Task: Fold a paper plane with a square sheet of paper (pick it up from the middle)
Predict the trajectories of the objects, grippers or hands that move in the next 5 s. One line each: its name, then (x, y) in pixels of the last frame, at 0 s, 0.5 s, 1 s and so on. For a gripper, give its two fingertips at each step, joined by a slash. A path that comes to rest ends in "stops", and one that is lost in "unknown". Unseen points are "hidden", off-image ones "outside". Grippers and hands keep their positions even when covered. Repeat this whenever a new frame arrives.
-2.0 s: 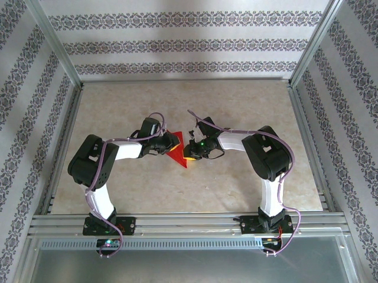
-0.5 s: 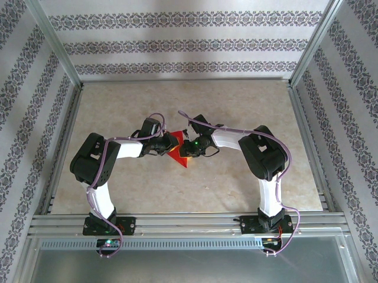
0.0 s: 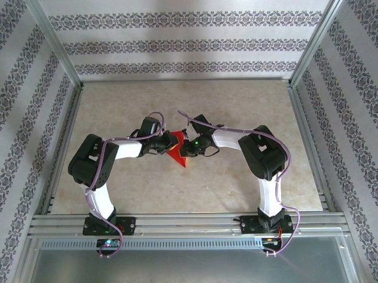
robot's left gripper: (178, 143)/(179, 143) (174, 144)/(175, 143) (173, 149)/(174, 148) (173, 149)/(174, 148) (173, 149)/(174, 148) (173, 149)/(174, 148) (173, 149)/(174, 148) (171, 148)/(173, 147) (175, 143)/(176, 142) (177, 145)/(178, 144) (178, 145)/(179, 144)

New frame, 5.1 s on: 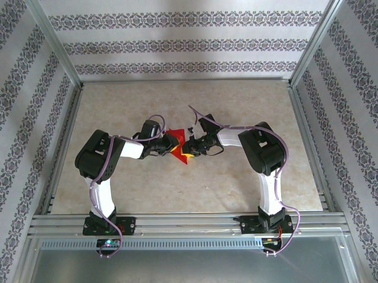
robot's right gripper: (181, 154)/(183, 155) (182, 153)/(185, 154) (186, 149)/(189, 150) (186, 156)/(188, 156) (186, 151)/(189, 152) (183, 156)/(183, 156) (183, 157)/(184, 158) (183, 158)/(184, 159) (184, 162)/(185, 162) stops

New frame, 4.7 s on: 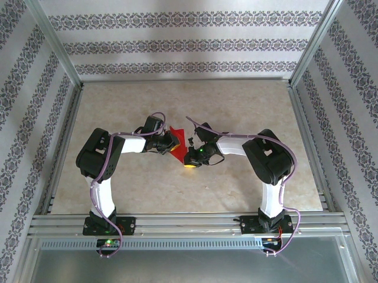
red folded paper: (177, 144) (178, 144) (178, 148) (178, 153) (179, 155) stops
robot's left gripper: (178, 145)/(179, 144) (178, 145)/(179, 144) (179, 145)/(180, 144) (183, 144)/(184, 143) (182, 149)/(184, 148) (183, 149)/(184, 149) (183, 149)/(186, 148) (172, 139)/(175, 138) (166, 129)/(169, 128) (183, 156)/(185, 155) (186, 159)/(188, 158)
robot's right gripper: (184, 166)/(185, 166) (182, 155)/(183, 155) (184, 159)/(185, 160) (189, 167)/(189, 167) (191, 171)/(192, 171) stops

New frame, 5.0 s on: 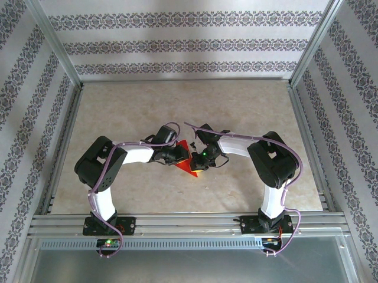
red folded paper: (181, 156) (181, 156) (181, 156) (181, 156) (182, 156) (182, 156) (182, 155) (182, 155) (182, 155) (181, 149) (178, 138)
robot's left gripper: (186, 159)/(188, 158) (175, 148)/(177, 147) (167, 135)/(169, 134) (180, 150)/(182, 149) (180, 152)/(181, 151) (180, 152)/(181, 151) (180, 152)/(181, 151) (179, 143)/(183, 142) (165, 150)/(170, 145) (166, 146)/(171, 141) (175, 133)/(179, 127)
robot's right gripper: (193, 171)/(194, 171) (194, 172)/(194, 172) (194, 172)/(194, 172) (193, 171)/(194, 171) (191, 163)/(192, 163) (191, 167)/(192, 167) (200, 176)/(200, 176) (198, 160)/(202, 161) (186, 149)/(191, 150) (185, 144)/(186, 144) (182, 128)/(182, 128)

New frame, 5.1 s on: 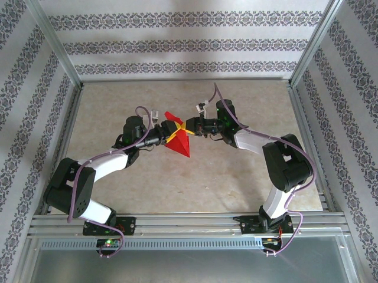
red folded paper: (178, 135) (175, 133) (173, 131) (166, 131) (138, 139) (148, 142) (157, 150) (162, 153) (166, 152) (169, 150) (173, 149)
robot's left gripper: (177, 132)/(180, 127) (180, 129)/(181, 127) (181, 128)/(181, 127) (167, 128)/(168, 127) (146, 140)/(147, 140) (153, 146)/(154, 147) (159, 150)/(163, 152) (184, 152)/(190, 152) (160, 156)/(163, 156) (153, 155)/(153, 155) (161, 154)/(161, 154)
robot's right gripper: (182, 127)/(182, 127) (182, 123)/(182, 123) (185, 122)/(186, 125) (203, 121)/(207, 126) (219, 130)/(227, 133) (225, 130)/(234, 134) (225, 131)/(234, 134) (225, 130)/(234, 134) (222, 132)/(230, 136) (220, 133)/(229, 137) (218, 134)/(227, 138)

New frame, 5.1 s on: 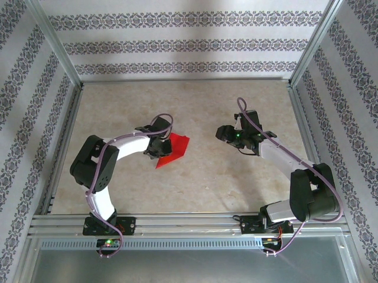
red folded paper: (174, 149) (178, 151) (183, 153) (187, 155) (187, 155) (185, 154) (187, 151) (191, 148) (193, 145) stops
robot's left gripper: (167, 155)/(167, 154) (181, 160)/(181, 160) (181, 160)/(181, 160) (181, 160)/(181, 160) (181, 160)/(181, 160) (179, 159)/(179, 159) (177, 158)/(179, 157) (177, 151)/(185, 152) (182, 160)/(189, 167) (185, 156)/(189, 162) (187, 159)/(189, 161)
robot's right gripper: (218, 134)/(226, 138) (208, 144)/(215, 149) (195, 157)/(201, 163) (194, 160)/(199, 165) (190, 157)/(194, 161) (189, 159)/(191, 161) (190, 159)/(190, 160) (196, 154)/(196, 154) (198, 152)/(198, 152) stops

